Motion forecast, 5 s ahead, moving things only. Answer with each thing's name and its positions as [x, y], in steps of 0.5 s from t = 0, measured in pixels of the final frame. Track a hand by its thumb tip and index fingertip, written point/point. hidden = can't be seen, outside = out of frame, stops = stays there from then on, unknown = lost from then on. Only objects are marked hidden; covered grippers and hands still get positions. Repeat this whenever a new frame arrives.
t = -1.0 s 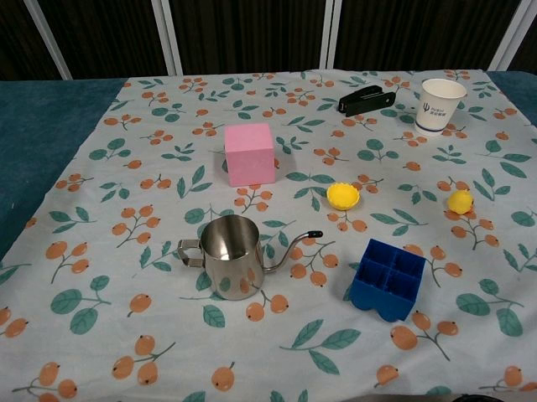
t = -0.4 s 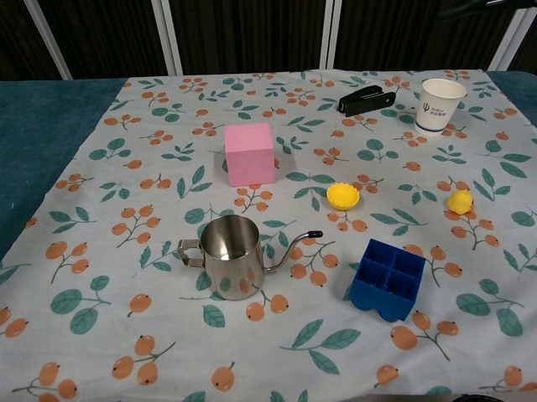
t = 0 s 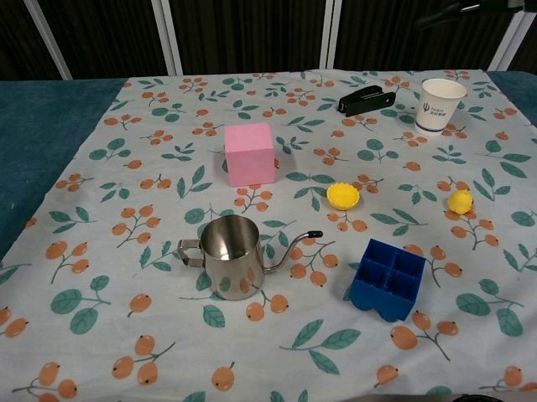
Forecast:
small yellow toy lemon: [460, 202] [460, 202] [460, 202] [460, 202] [460, 202] [460, 202] [458, 200] [428, 179] [381, 183] [359, 184] [348, 186]
right robot hand: [417, 24]/[400, 0] [441, 49]/[410, 10] [502, 148]/[461, 95] [490, 205]/[467, 165] [472, 214]/[455, 180] [461, 215]/[448, 188] [455, 213]/[446, 191] [426, 191]/[416, 171] [380, 195]/[370, 175] [357, 197]/[347, 177] [347, 198]/[336, 178]

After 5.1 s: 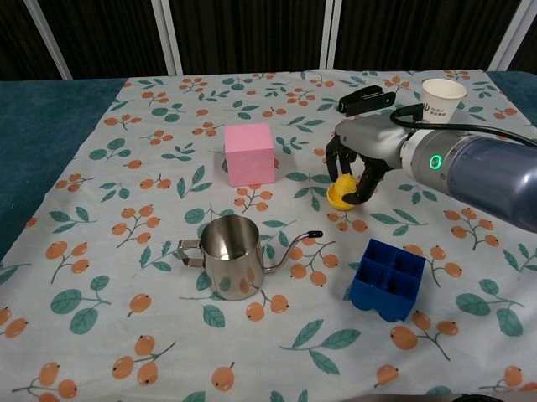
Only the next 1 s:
right robot hand: [345, 199]/[334, 178] [347, 208]/[324, 173] [363, 174]/[338, 131]

